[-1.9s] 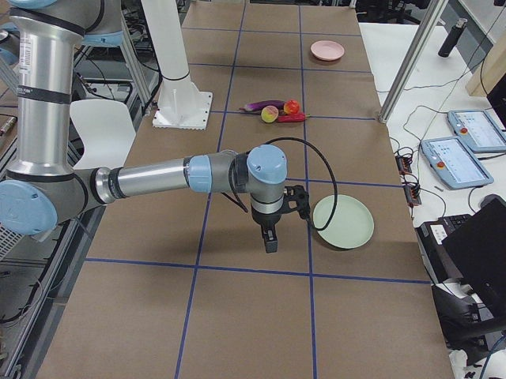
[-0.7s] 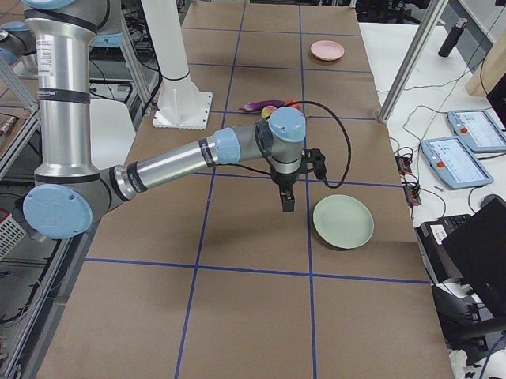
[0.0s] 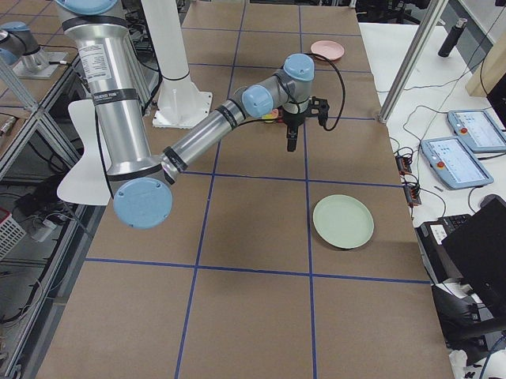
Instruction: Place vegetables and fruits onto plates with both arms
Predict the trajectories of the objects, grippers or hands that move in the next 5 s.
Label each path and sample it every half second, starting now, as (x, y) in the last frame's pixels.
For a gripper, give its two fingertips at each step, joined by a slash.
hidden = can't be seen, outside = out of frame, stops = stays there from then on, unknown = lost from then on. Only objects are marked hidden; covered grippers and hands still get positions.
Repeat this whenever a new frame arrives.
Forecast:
yellow-pink peach: (270, 114) (270, 114) (270, 114) (270, 114) (273, 111) (278, 107) (282, 104) (304, 119) (332, 142) (342, 181) (342, 200)
robot's right gripper: (291, 130)/(290, 150) (280, 110)/(276, 126) (275, 105)/(269, 118) (277, 105)/(271, 118) (274, 107)/(268, 119) (271, 108)/(266, 120) (279, 100)/(274, 112) (303, 102)/(302, 116) (329, 131)/(333, 147) (340, 170)/(346, 189) (335, 203)/(341, 222)

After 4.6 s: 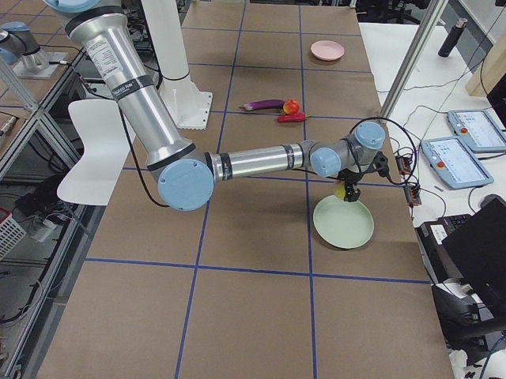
yellow-pink peach: (343, 191) (341, 203) (340, 215) (337, 225) (335, 231) (337, 230) (339, 228) stops
robot's right gripper: (339, 180)/(345, 200) (334, 207)/(340, 226) (337, 195)/(343, 216) (337, 158)/(339, 177) (319, 117)/(317, 133) (304, 91)/(299, 105) (295, 89)/(290, 100) (294, 97)/(291, 107) (293, 100)/(291, 110) (290, 100)/(288, 110) (292, 97)/(290, 105)

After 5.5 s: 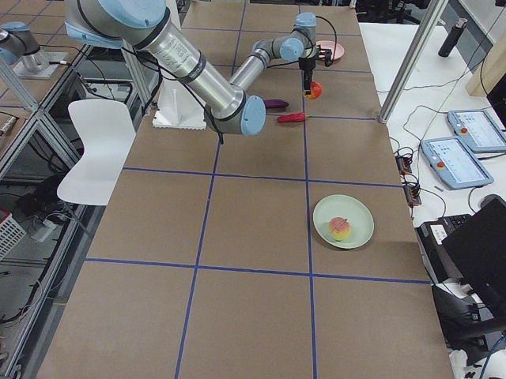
red pomegranate: (313, 90) (327, 132) (341, 174) (344, 198) (343, 211) stops
robot's left gripper: outside outside outside outside outside outside (288, 16)/(285, 20) (283, 45)/(282, 51) (280, 74)/(281, 83) (274, 92)/(276, 102) (270, 100)/(271, 110)
robot's right gripper: (310, 86)/(309, 95) (335, 107)/(338, 119) (340, 160)/(347, 173) (336, 201)/(344, 216) (339, 180)/(346, 199) (332, 151)/(336, 170) (312, 160)/(316, 181) (280, 209)/(288, 233) (252, 241)/(258, 267) stops

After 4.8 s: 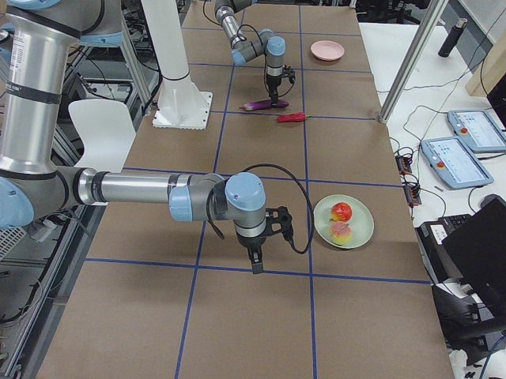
purple eggplant: (266, 105) (268, 105) (278, 95) (296, 75) (313, 57) (322, 45) stops
robot's left gripper: (271, 97)/(273, 108) (271, 104)/(272, 111) (283, 99)/(283, 103) (304, 76)/(304, 81) (323, 53)/(322, 57) (328, 46)/(326, 50) (331, 39)/(328, 49) (332, 45)/(331, 54) (316, 75)/(318, 85) (299, 97)/(303, 108) (293, 107)/(298, 119)

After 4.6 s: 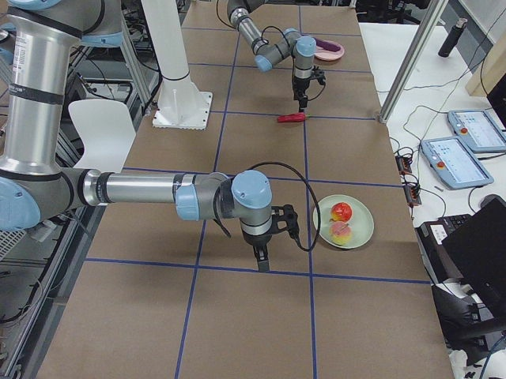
red chili pepper: (292, 118) (292, 118) (292, 118) (295, 114) (301, 106) (311, 94) (328, 66) (330, 56) (327, 54) stops
robot's left gripper: (296, 100)/(301, 111) (293, 108)/(297, 120) (292, 111)/(296, 122) (291, 114)/(294, 124) (294, 116)/(295, 120) (311, 95)/(312, 99) (329, 66)/(328, 70) (331, 48)/(329, 51) (330, 38)/(325, 48) (332, 33)/(328, 43) (316, 15)/(312, 23)

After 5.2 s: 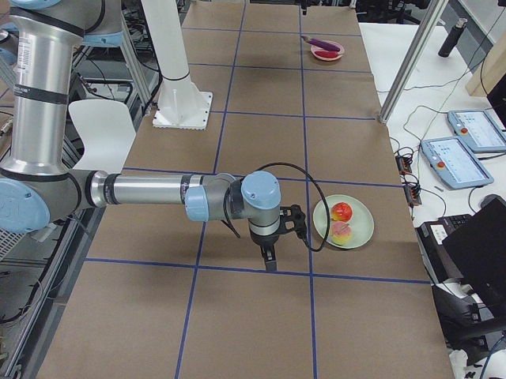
robot's left gripper: (307, 7)/(303, 15) outside outside outside stops

